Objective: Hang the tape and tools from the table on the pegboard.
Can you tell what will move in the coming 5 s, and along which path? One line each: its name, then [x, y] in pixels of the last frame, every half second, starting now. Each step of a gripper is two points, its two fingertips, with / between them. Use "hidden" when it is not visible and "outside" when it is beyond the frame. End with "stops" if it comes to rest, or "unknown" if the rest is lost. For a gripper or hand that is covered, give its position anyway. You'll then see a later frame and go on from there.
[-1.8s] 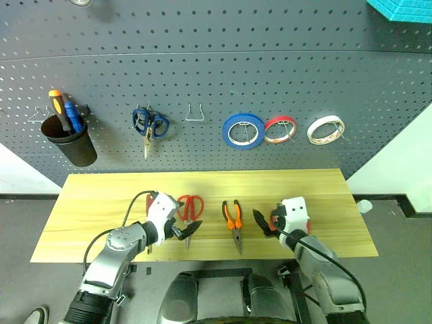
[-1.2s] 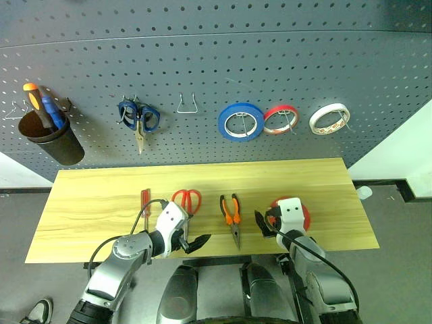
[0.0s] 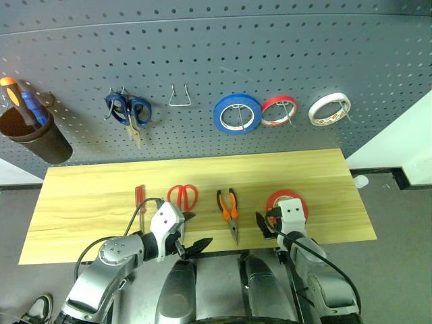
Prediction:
large red tape roll: [287, 208] [288, 206] [289, 205] [290, 204] [290, 202] [286, 202] [289, 193] [292, 184] [310, 148] [302, 132] [289, 134]
red-handled scissors: [182, 208] [182, 206] [182, 204] [181, 202] [181, 201] [181, 200] [184, 200] [187, 200] [188, 206] stops
red-handled screwdriver: [140, 213] [140, 211] [139, 209] [138, 208] [138, 207] [137, 206] [140, 205] [144, 205] [146, 211] stops
left gripper: [196, 214]/[213, 238] [195, 216]/[213, 240] [193, 218]/[212, 242] [192, 219]/[213, 244] [190, 223]/[211, 247] [186, 219]/[208, 242] [190, 207]/[212, 230] [194, 195]/[215, 218] [208, 182]/[228, 211] [206, 176]/[227, 205] [203, 178]/[224, 206]
right gripper: [256, 212]/[283, 207] [255, 212]/[283, 207] [256, 213]/[283, 207] [256, 213]/[283, 208] [257, 212]/[283, 205] [265, 207]/[277, 202] [269, 201]/[280, 195] [272, 194]/[283, 188] [284, 160]/[298, 155] [277, 141]/[290, 137] [266, 144]/[278, 140]

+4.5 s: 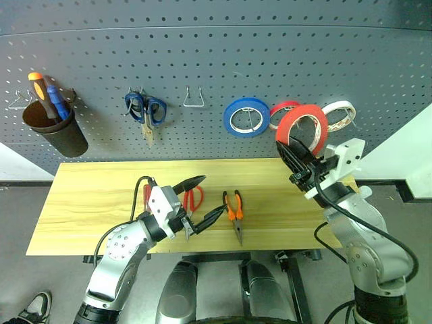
large red tape roll: [302, 132] [289, 134] [284, 127] [283, 125] [286, 128] [290, 125] [294, 122] [294, 118] [292, 115] [288, 115] [294, 112]
red-handled scissors: [189, 207] [189, 207] [189, 207] [188, 207] [188, 207] [188, 206] [187, 205] [184, 203] stops
red-handled screwdriver: [149, 212] [149, 212] [148, 212] [148, 212] [148, 212] [147, 210] [146, 209] [142, 208] [141, 207] stops
left gripper: [206, 176]/[227, 205] [203, 178]/[224, 206] [202, 177]/[223, 205] [202, 176]/[223, 204] [203, 176]/[225, 204] [189, 196]/[211, 221] [175, 217]/[196, 239] [174, 218]/[196, 241] stops
right gripper: [277, 141]/[290, 137] [266, 144]/[278, 140] [260, 136]/[271, 132] [255, 139]/[272, 134] [248, 153]/[278, 146] [232, 180]/[260, 171] [217, 207]/[242, 197] [210, 207]/[236, 198] [221, 209]/[244, 198] [220, 211]/[242, 201] [217, 210]/[240, 201]

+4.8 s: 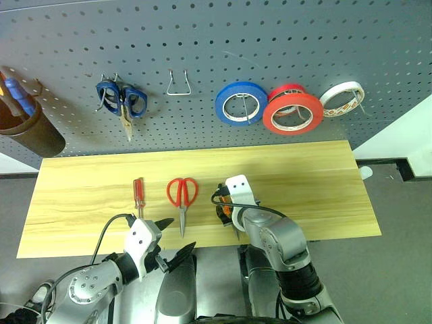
large red tape roll: [293, 113] [296, 110] [293, 109] [297, 109] [300, 114] [301, 121] [303, 128] stops
orange and black pliers: [231, 207] [232, 205] [230, 204] [220, 193] [212, 160] [207, 113] [198, 66] [188, 45] [190, 45] [193, 48] [193, 49]
red-handled scissors: [182, 202] [182, 199] [182, 198] [183, 198] [186, 200] [190, 202] [193, 204] stops
red-handled screwdriver: [140, 207] [138, 204] [138, 204] [139, 203] [143, 204] [148, 205] [153, 206] stops
left gripper: [175, 219]/[196, 242] [174, 222]/[195, 247] [174, 222]/[195, 247] [174, 207]/[197, 230] [173, 193]/[197, 215] [171, 179]/[196, 200] [170, 168]/[195, 189] [170, 167]/[197, 188] [170, 165]/[197, 186] [165, 158]/[194, 178] [154, 147]/[187, 165]
right gripper: [217, 211]/[241, 201] [217, 209]/[240, 201] [225, 209]/[234, 205] [213, 200]/[224, 195] [204, 170]/[219, 163] [196, 126]/[217, 116] [185, 83]/[212, 70] [174, 59]/[201, 48] [176, 55]/[203, 47] [180, 56]/[205, 49] [180, 58]/[205, 50]

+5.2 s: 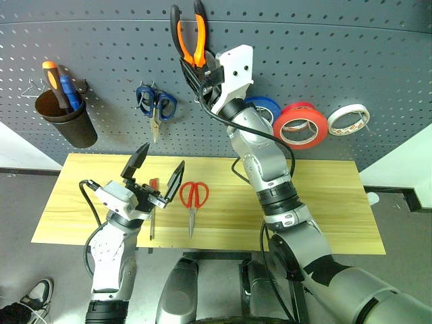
orange and black pliers: [193, 49] [198, 67] [200, 82] [202, 86] [203, 86] [202, 86] [200, 86] [204, 86] stops
left gripper: [149, 142]/[184, 160] [149, 144]/[183, 161] [148, 144]/[182, 161] [148, 145]/[183, 162] [149, 146]/[183, 163] [154, 170]/[185, 184] [161, 200]/[188, 209] [166, 211]/[195, 217] [168, 213]/[198, 218] [172, 212]/[199, 216] [175, 212]/[195, 215]
right gripper: [180, 58]/[205, 51] [186, 73]/[210, 66] [188, 88]/[213, 82] [187, 100]/[217, 91] [188, 115]/[220, 103] [207, 159]/[231, 140] [227, 207]/[242, 180] [224, 206]/[238, 178] [224, 209]/[239, 180] [232, 217]/[245, 187] [233, 213]/[247, 184]

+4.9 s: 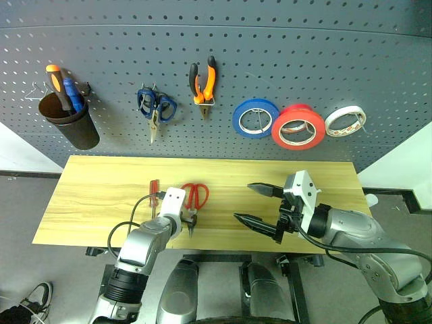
large red tape roll: [298, 130] [299, 130] [300, 130] [301, 130] [303, 131] [305, 131] [308, 132] [313, 135] stops
orange and black pliers: [203, 88] [204, 88] [205, 89] [206, 89] [207, 89] [209, 89] [213, 89] [219, 89] stops
red-handled scissors: [193, 205] [193, 204] [190, 202] [186, 191] [180, 167] [173, 143] [162, 131] [156, 129] [159, 128] [163, 126] [169, 126]
red-handled screwdriver: [154, 207] [154, 207] [155, 208] [155, 208] [156, 208] [156, 207] [158, 207] [161, 205] stops
left gripper: [173, 212]/[196, 215] [180, 213]/[191, 215] [182, 213]/[187, 214] [178, 203]/[183, 204] [170, 180]/[176, 181] [163, 156]/[169, 157] [152, 142]/[158, 143] [147, 140]/[152, 141] [151, 139]/[156, 140] [154, 138]/[160, 139] [160, 137]/[165, 137]
right gripper: [234, 214]/[247, 185] [233, 212]/[247, 183] [231, 211]/[246, 182] [232, 210]/[247, 181] [237, 207]/[250, 178] [241, 204]/[254, 175] [244, 203]/[257, 174] [245, 204]/[258, 175] [246, 197]/[260, 168] [246, 187]/[261, 157] [246, 179]/[263, 148]

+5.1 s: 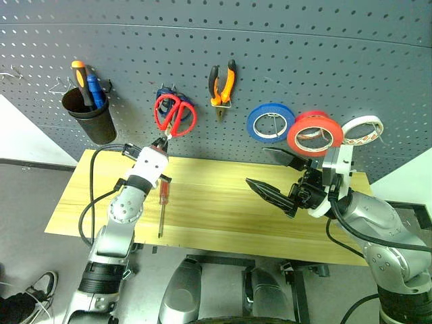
large red tape roll: [315, 136] [311, 138] [309, 138] [307, 139] [308, 140] [308, 140] [308, 140] [309, 140] [311, 141] [316, 144] [321, 145]
orange and black pliers: [221, 90] [220, 95] [219, 96] [218, 97] [218, 97] [219, 97] [219, 97] [220, 97] [223, 97] [228, 98] [232, 98]
red-handled scissors: [171, 126] [170, 122] [170, 122] [171, 122] [170, 122] [171, 122] [171, 122] [172, 122] [175, 122] [180, 121] [184, 121]
red-handled screwdriver: [163, 205] [163, 207] [162, 208] [162, 209] [162, 209] [162, 209] [164, 208] [164, 192] [158, 151] [142, 91] [105, 57]
left gripper: [162, 136]/[167, 137] [161, 132]/[168, 132] [145, 143]/[173, 154] [132, 190]/[163, 196] [145, 196]/[175, 201] [149, 197]/[177, 200] [160, 197]/[171, 199] [162, 182]/[169, 184] [155, 140]/[165, 143] [139, 73]/[154, 79] [99, 36]/[117, 43]
right gripper: [246, 179]/[263, 148] [246, 179]/[263, 148] [252, 163]/[271, 132] [244, 184]/[259, 149] [242, 185]/[259, 151] [242, 186]/[258, 152] [242, 188]/[257, 153] [240, 187]/[256, 153] [241, 185]/[256, 152] [242, 182]/[255, 149] [239, 173]/[253, 138]

